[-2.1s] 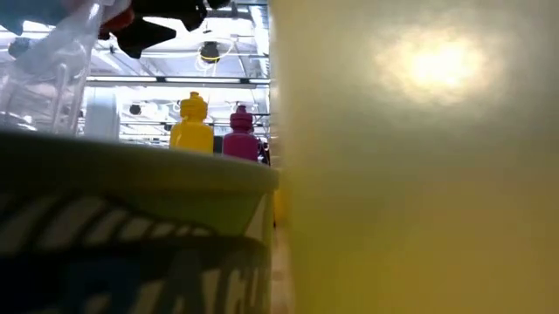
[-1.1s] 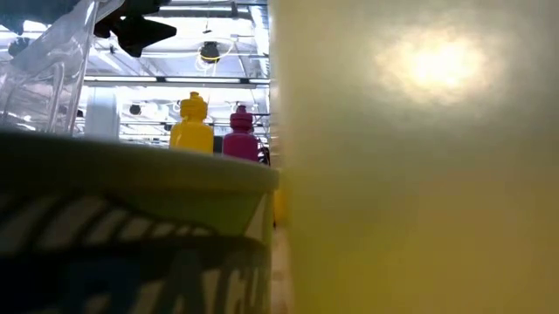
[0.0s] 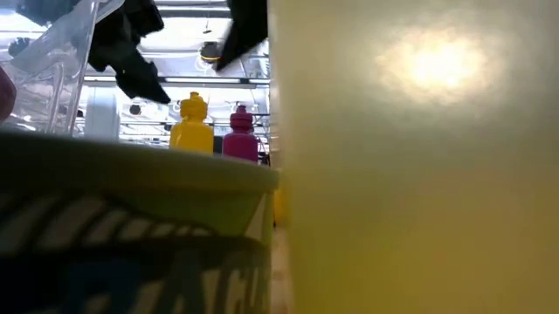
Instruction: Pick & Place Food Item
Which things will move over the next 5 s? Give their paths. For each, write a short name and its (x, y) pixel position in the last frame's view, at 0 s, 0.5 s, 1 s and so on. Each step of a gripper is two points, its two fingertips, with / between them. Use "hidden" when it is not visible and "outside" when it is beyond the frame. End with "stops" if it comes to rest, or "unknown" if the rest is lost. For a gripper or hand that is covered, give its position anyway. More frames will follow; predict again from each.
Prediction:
clear plastic container: (9, 85) (9, 85) (20, 81) (74, 57) (31, 72) (0, 83) stops
yellow plastic bin: (419, 157) (429, 157) (441, 157) stops
dark red round food item: (0, 92) (0, 93) (9, 96) (54, 105) (34, 104) (0, 95) stops
robot's left gripper: (168, 101)/(152, 79) (145, 129)/(105, 111) (153, 130)/(101, 117) (182, 136)/(150, 144) (187, 107)/(152, 112) (199, 111)/(173, 121) (181, 146)/(146, 151) (154, 157)/(96, 159) (150, 152)/(86, 148) (162, 148)/(103, 143) (167, 180)/(114, 179)
robot's right gripper: (229, 50)/(219, 65) (335, 144)/(303, 140) (349, 147)/(315, 142) (343, 149)/(313, 144) (345, 149)/(314, 144) (343, 148)/(312, 143) (346, 148)/(314, 143) (349, 150)/(317, 145) (347, 150)/(316, 146) (345, 150)/(315, 146) (343, 141)/(313, 140)

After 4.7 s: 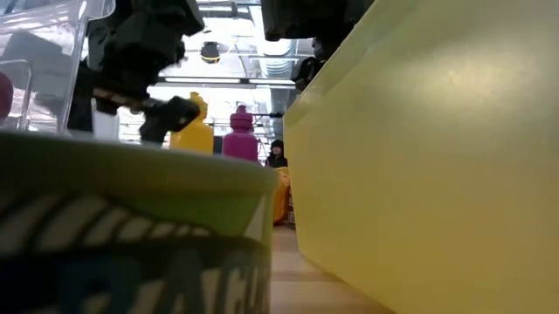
bright red food item: hidden hidden hidden hidden hidden hidden hidden (166, 116) (172, 90) (182, 47) (192, 4)
robot's left gripper: (146, 168)/(85, 157) (203, 156)/(178, 172) (165, 133)/(149, 137) (140, 158)/(132, 162) (132, 156)/(127, 154) (108, 176)/(107, 176) (76, 201)/(73, 204) (154, 158)/(153, 154) (227, 17)/(217, 1) outside outside
robot's right gripper: (349, 151)/(318, 147) (339, 139)/(311, 137) (340, 140)/(312, 139) (330, 141)/(306, 140) (338, 143)/(313, 141) (342, 143)/(316, 142) (347, 144)/(318, 142) (347, 145)/(319, 142) (310, 134)/(289, 134) outside/(223, 7) outside/(258, 15)

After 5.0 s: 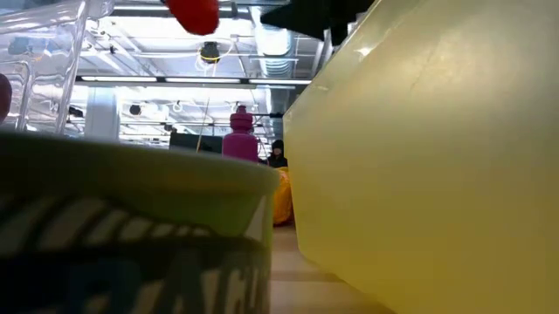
clear plastic container: (0, 83) (0, 83) (0, 83) (0, 83) (0, 83) (0, 83) (5, 84) (13, 86) (18, 87) stops
bright red food item: (192, 4) (217, 20) (238, 28) (239, 23) (234, 11) hidden hidden hidden hidden hidden hidden
robot's left gripper: outside outside outside outside outside outside outside outside (187, 7)/outside (207, 62)/(190, 46) (210, 40)/(195, 22)
robot's right gripper: outside/(258, 15) (231, 15)/(255, 39) (223, 11)/(244, 37) (225, 12)/(236, 26) (227, 19)/(238, 32) outside outside outside (227, 13)/(209, 40) (295, 101)/(263, 108) (282, 160)/(254, 157)

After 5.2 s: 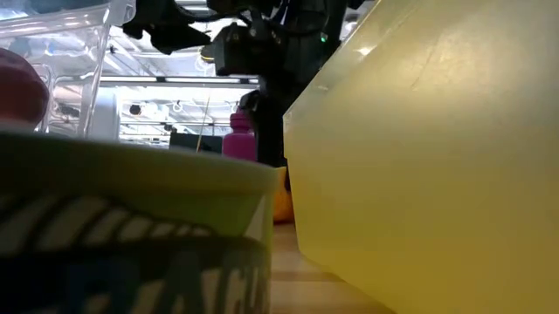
orange food item: (276, 197) (279, 195) (265, 78) (186, 46) (108, 13) (66, 2) (26, 15) (13, 22) stops
robot's left gripper: (209, 37)/(194, 18) (210, 36)/(196, 17) (211, 35)/(197, 16) (208, 22)/(194, 1) (194, 3)/outside (191, 12)/outside (191, 12)/outside (190, 10)/outside outside outside outside
robot's right gripper: (289, 178)/(262, 172) (292, 184)/(277, 180) (285, 58)/(272, 69) outside outside outside outside outside outside (244, 36)/(264, 60) (311, 57)/(342, 64)

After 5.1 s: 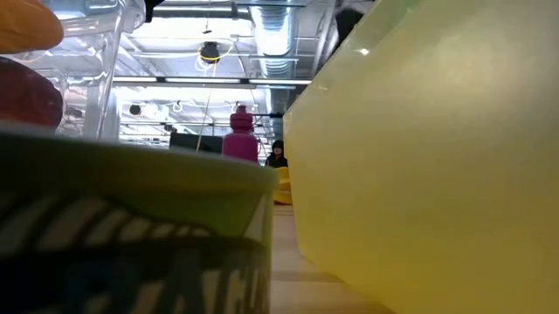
robot's left gripper: outside outside (194, 1)/outside (194, 3)/outside stops
robot's right gripper: (321, 66)/(353, 71) (328, 101)/(358, 109) (316, 111)/(345, 118) (304, 111)/(331, 119) (308, 116)/(322, 120) (308, 115)/(322, 118) (313, 82)/(327, 86) (353, 65)/(369, 65) (368, 88)/(384, 87) (378, 110)/(393, 110) (379, 122)/(394, 123)

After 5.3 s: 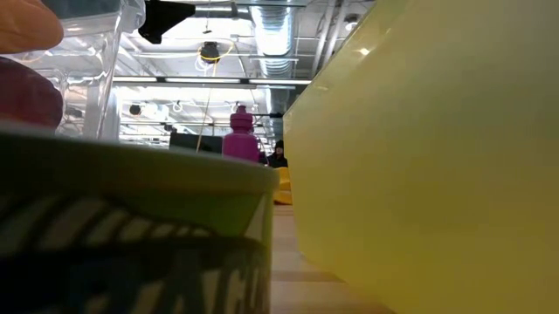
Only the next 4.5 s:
robot's left gripper: (193, 6)/outside (193, 6)/outside (193, 6)/outside (193, 7)/outside (193, 7)/outside (193, 7)/outside (193, 7)/outside (193, 14)/outside (196, 36)/(181, 18) (196, 37)/(181, 19)
robot's right gripper: (375, 129)/(390, 130) (367, 131)/(382, 132) (360, 131)/(383, 132) (361, 123)/(385, 124) (363, 112)/(388, 113) (364, 81)/(388, 81) (329, 79)/(346, 76) (299, 109)/(302, 109) (283, 141)/(281, 141) (288, 164)/(287, 161)

